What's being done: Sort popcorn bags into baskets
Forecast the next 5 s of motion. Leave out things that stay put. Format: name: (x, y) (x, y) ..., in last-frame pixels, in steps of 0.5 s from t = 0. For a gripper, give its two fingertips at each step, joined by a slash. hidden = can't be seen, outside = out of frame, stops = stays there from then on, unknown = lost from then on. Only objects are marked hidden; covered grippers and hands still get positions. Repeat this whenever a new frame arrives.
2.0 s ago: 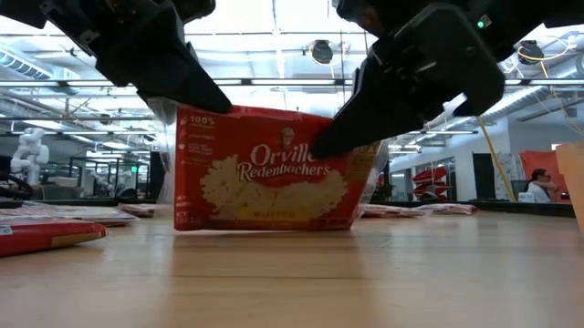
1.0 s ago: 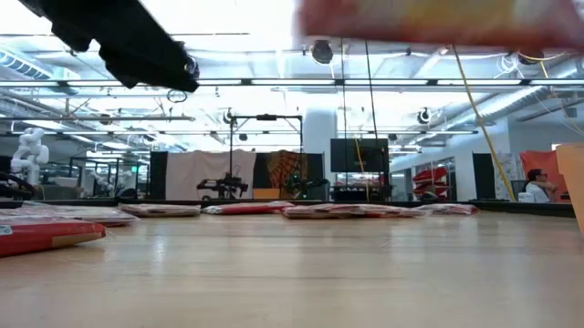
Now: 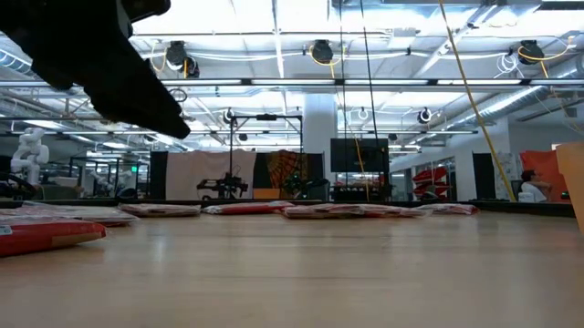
robot's left gripper: (188, 133)/(177, 115) (194, 126)/(183, 105) (194, 125)/(182, 106) (195, 125)/(183, 106) (209, 129)/(203, 112) (215, 126)/(211, 108) (222, 125)/(219, 106) (220, 125)/(216, 106) (215, 124)/(210, 103) (213, 123)/(207, 102) (224, 126)/(220, 110)

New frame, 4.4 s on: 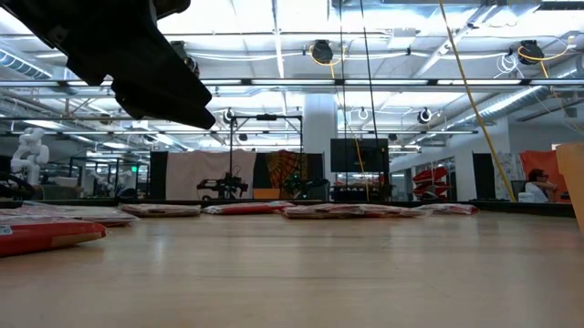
red popcorn bag: (32, 236) (32, 236) (32, 236) (32, 236) (32, 236) (32, 236) (30, 235) (43, 210) (47, 138) (58, 118) (122, 114)
red popcorn bag: (68, 215) (68, 215) (68, 215) (68, 215) (68, 215) (68, 215) (68, 215) (74, 215) (80, 215) stops
robot's left gripper: (213, 123)/(207, 102) (221, 126)/(217, 108) (236, 129)/(234, 120) (208, 123)/(196, 97) outside outside outside outside (16, 10)/(16, 9) (45, 6)/(45, 6) outside
robot's right gripper: outside outside (567, 227)/(567, 227) (565, 163)/(565, 163) (421, 5)/(421, 5) (320, 39)/(320, 39) (294, 55)/(294, 55) (290, 60)/(290, 60) (152, 44)/(164, 54) (116, 163)/(145, 164) (151, 164)/(154, 164)

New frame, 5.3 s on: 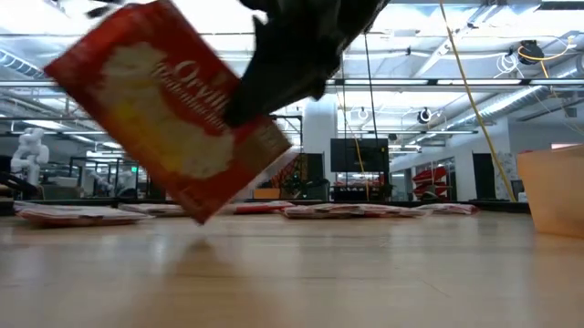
red popcorn bag: (168, 111) (214, 121) (219, 108) (175, 68) (178, 43) (200, 30) (205, 0) (217, 0) (239, 0) hidden (526, 14)
robot's left gripper: outside (225, 72)/(224, 61) (215, 69)/(215, 67) (158, 29)/(156, 25) (178, 20)/(176, 17) outside outside outside outside (210, 2)/outside (201, 40)/outside
robot's right gripper: (232, 145)/(232, 145) (269, 145)/(270, 146) (297, 139)/(298, 141) (309, 100)/(313, 106) (297, 86)/(303, 88) (299, 45)/(307, 54) outside/(313, 9) outside outside outside outside

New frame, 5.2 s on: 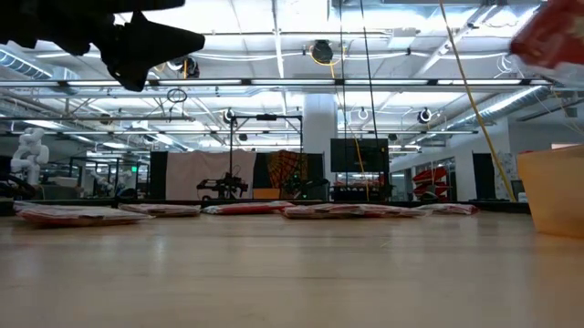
red popcorn bag: (582, 23) (582, 73) (582, 123) (582, 159) hidden hidden hidden hidden hidden hidden hidden
robot's left gripper: (204, 41)/outside (206, 42)/(190, 7) (205, 39)/(188, 5) (201, 38)/(183, 2) (206, 42)/(190, 9) (206, 41)/(190, 7) (213, 48)/(199, 17) (211, 53)/(197, 24) (174, 171)/(169, 171) (89, 183)/(57, 198) (71, 210)/(32, 235)
robot's right gripper: outside outside outside outside outside outside outside (532, 71)/(531, 93) (353, 33)/(354, 49) (301, 108)/(304, 121) (253, 67)/(258, 87)

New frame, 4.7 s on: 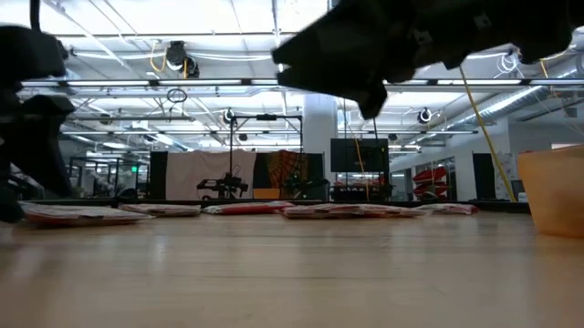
red popcorn bag: (81, 215) (81, 215) (81, 217) (81, 220) (82, 224) (76, 222) (68, 219) (67, 218) (74, 215) (92, 202) (149, 148)
robot's left gripper: (70, 196)/(20, 219) (65, 219)/(42, 236) (58, 192)/(58, 192) outside outside (79, 224)/(75, 222) (44, 190)/(34, 194) outside outside (38, 193)/(37, 193) (114, 141)/(113, 141)
robot's right gripper: (273, 88)/(277, 105) (251, 70)/(257, 89) (248, 70)/(256, 91) (231, 58)/(241, 79) (234, 77)/(243, 94) (237, 65)/(245, 84) (233, 78)/(242, 95) (234, 95)/(244, 109) (238, 103)/(247, 116) (233, 109)/(244, 125) (208, 125)/(228, 152)

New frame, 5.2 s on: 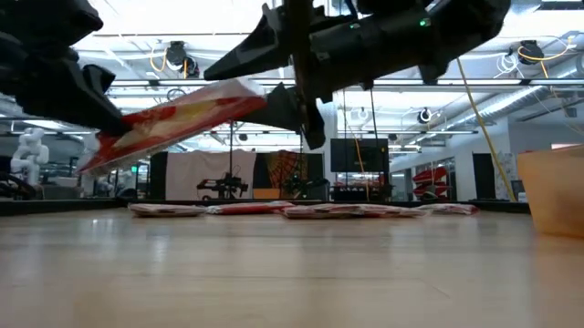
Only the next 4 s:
red popcorn bag: (172, 127) (193, 138) (224, 146) hidden hidden hidden hidden hidden hidden
robot's left gripper: (133, 130)/(132, 130) (143, 135)/(142, 135) (153, 131)/(145, 127) (145, 139)/(133, 123) (133, 139)/(121, 123) (109, 135)/(88, 115) stops
robot's right gripper: (208, 102)/(225, 134) (221, 128)/(225, 133) (255, 128)/(255, 129) (365, 58)/(365, 60) outside outside outside outside outside

